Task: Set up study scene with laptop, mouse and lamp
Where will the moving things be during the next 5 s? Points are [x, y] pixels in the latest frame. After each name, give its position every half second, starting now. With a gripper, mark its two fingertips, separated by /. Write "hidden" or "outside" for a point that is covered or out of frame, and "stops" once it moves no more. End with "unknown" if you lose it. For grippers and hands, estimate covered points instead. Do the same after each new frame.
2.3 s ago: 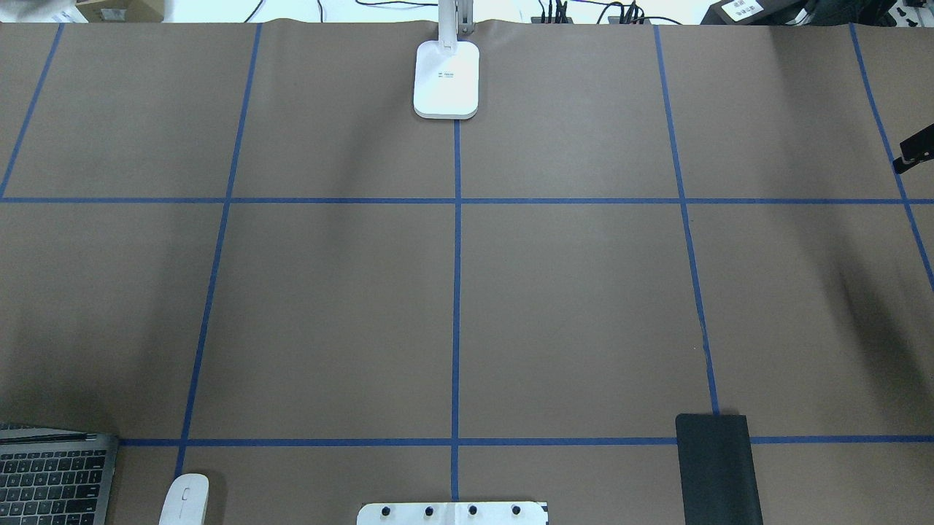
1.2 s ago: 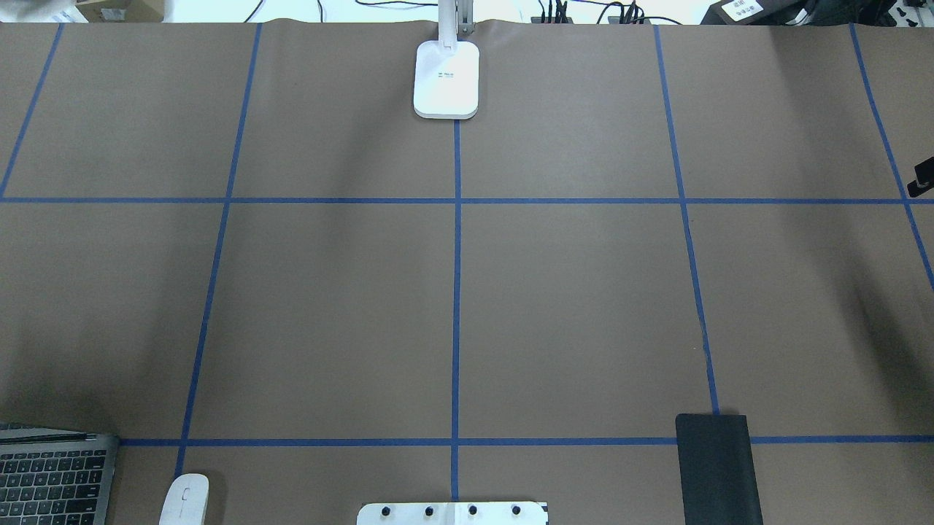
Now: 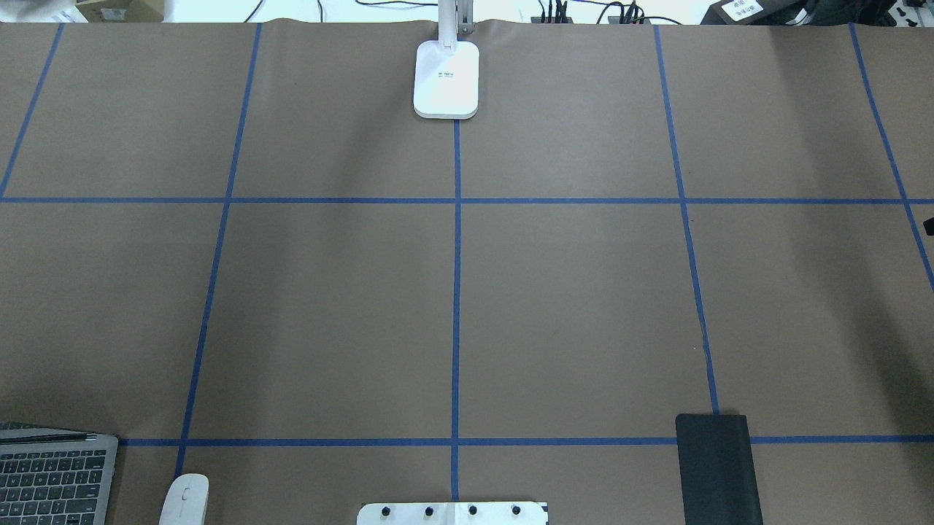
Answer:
grey laptop: [53, 477] [53, 477] [53, 477] [53, 477] [53, 477] [53, 477] [53, 477] [53, 475] [59, 471] [75, 450] [110, 372]
robot's left gripper: outside outside outside outside outside outside outside outside outside outside [18, 264]/[20, 261]
robot's right gripper: [927, 230]/outside [928, 241]/outside [928, 238]/outside [928, 237]/outside [927, 237]/outside [927, 236]/outside [929, 235]/outside [931, 237]/outside [931, 238]/outside [932, 243]/outside outside

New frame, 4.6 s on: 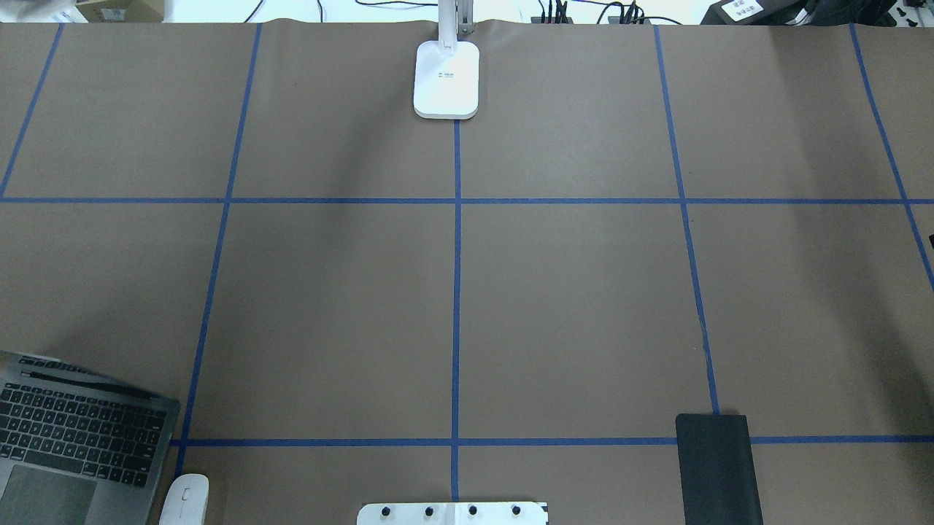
grey laptop: [79, 445] [117, 357] [182, 242] [265, 218] [337, 197] [367, 187] [385, 174] [382, 163] [382, 158] stops
robot's left gripper: outside [30, 243]/[32, 240] [117, 142]/[118, 139] [244, 142]/[245, 139] [317, 105]/[317, 102] [365, 105]/[365, 102] [375, 97]/[375, 94] [363, 80]/[365, 68] [301, 110]/[320, 46] [220, 156]/[265, 101] [167, 191]/[228, 157]
robot's right gripper: [932, 244]/outside outside outside outside outside outside outside outside outside [932, 277]/outside [890, 301]/outside

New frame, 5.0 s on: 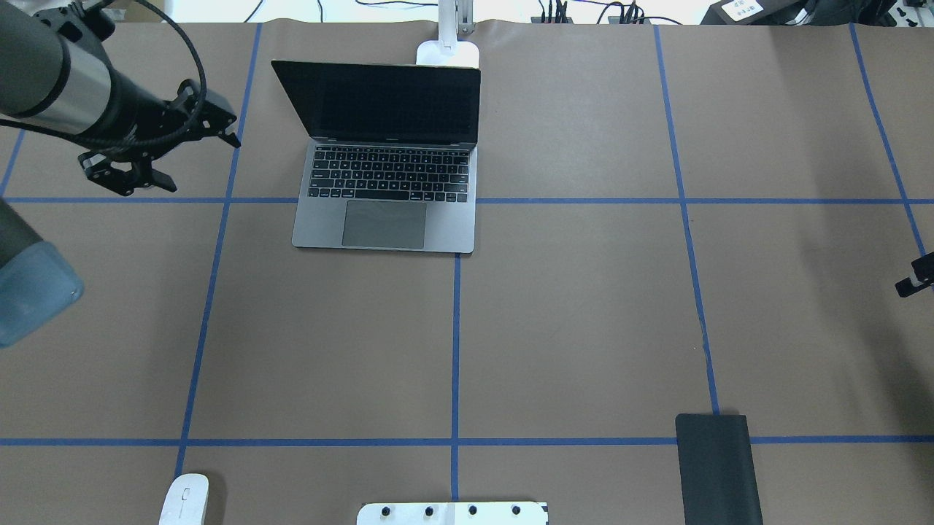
black mouse pad: [718, 471] [718, 471] [718, 471] [718, 471] [718, 471] [717, 471] [716, 471] [714, 471] [717, 458] [715, 402] [677, 302]
robot's left gripper: [168, 190]/[229, 156] [158, 199]/[222, 177] [161, 197]/[226, 181] [161, 198]/[226, 182] [160, 198]/[225, 184] [159, 198]/[224, 187] [159, 199]/[224, 188] [159, 198]/[224, 188] [159, 198]/[224, 188] [131, 200]/[196, 192] [93, 186]/[157, 178]
robot's right gripper: [891, 301]/outside [850, 341]/[888, 350] [788, 381]/[829, 386] [732, 399]/[778, 404] [698, 428]/[751, 436] [707, 456]/[761, 462] [712, 465]/[767, 471] [731, 475]/[754, 477] [746, 474]/[747, 474] [743, 400]/[743, 400] [700, 299]/[701, 300]

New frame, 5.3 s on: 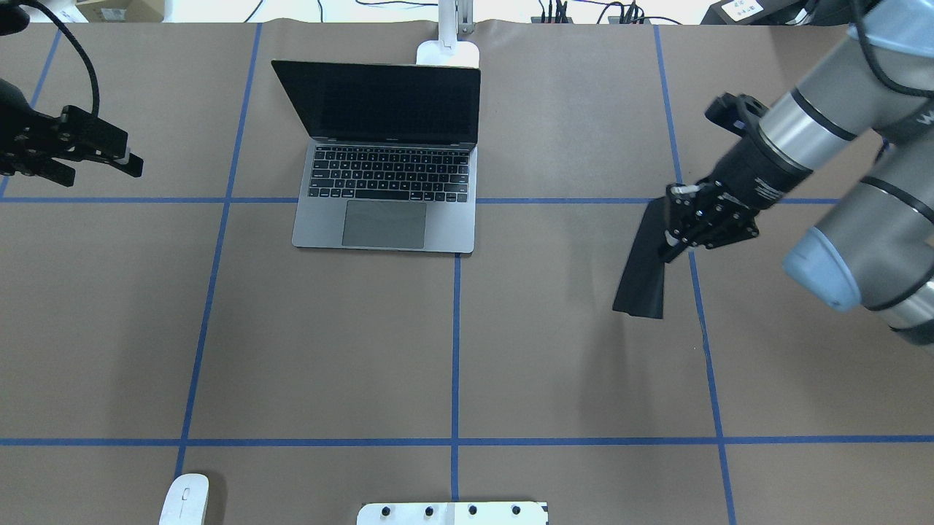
black mouse pad: [645, 260] [597, 211] [569, 178] [548, 169] [537, 198] stops
robot's left gripper: [75, 179]/[138, 171] [63, 180]/[126, 173] [61, 179]/[124, 171] [58, 177]/[121, 169] [58, 179]/[121, 170] [47, 198]/[113, 180] [87, 273]/[155, 258] [124, 357]/[191, 349] [153, 431]/[218, 426] [159, 471]/[223, 470] [149, 490]/[213, 492]
robot's right gripper: [660, 256]/[660, 256] [610, 210]/[611, 210] [575, 175]/[575, 176] [560, 147]/[569, 149] [545, 132]/[598, 147] [608, 167]/[662, 183] [749, 212]/[804, 216] [887, 253]/outside outside outside outside

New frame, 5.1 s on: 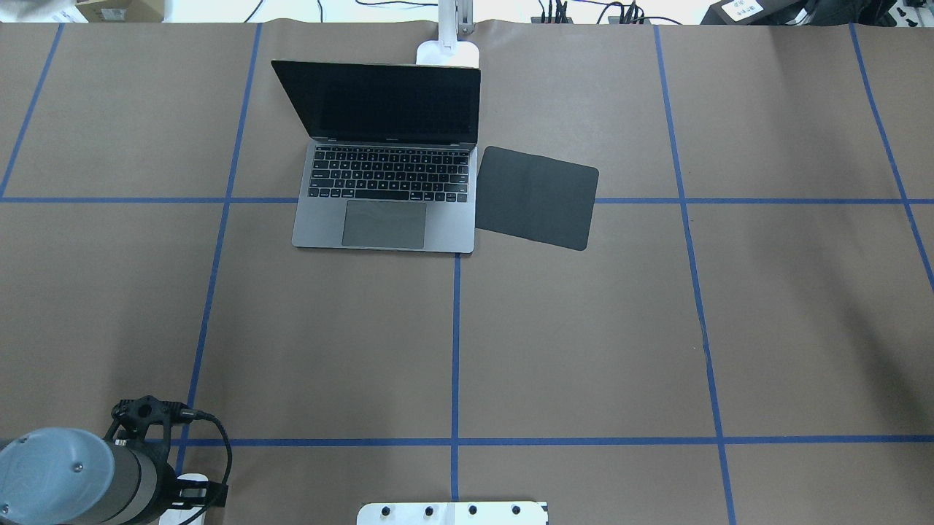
white computer mouse: [184, 503] [183, 503] [186, 496] [234, 429] [294, 360] [393, 279] [469, 223] [500, 213] [525, 203] [520, 192] [515, 188]
robot's left gripper: [149, 496]/[213, 497] [151, 507]/[212, 509] [164, 508]/[205, 510] [181, 462]/[220, 465] [290, 336]/[328, 337] [381, 254]/[420, 251] [461, 218]/[498, 211] [508, 218]/[542, 211] [503, 203]/[537, 197] [501, 190]/[544, 181] [476, 184]/[531, 179]
robot's right gripper: outside outside outside outside outside outside [933, 238]/outside [932, 238]/outside [930, 237]/outside [926, 238]/outside [920, 232]/outside

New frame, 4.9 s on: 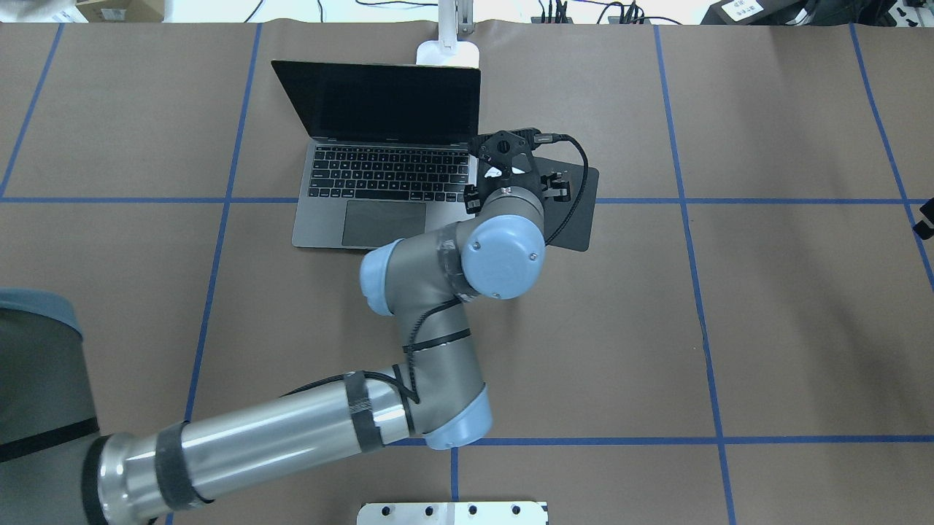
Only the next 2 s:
robot's left gripper: [491, 182]/[546, 175] [414, 204]/[471, 201] [277, 220]/[343, 219] [88, 171]/[154, 179] outside
robot's right gripper: [921, 234]/outside [933, 227]/outside outside outside outside

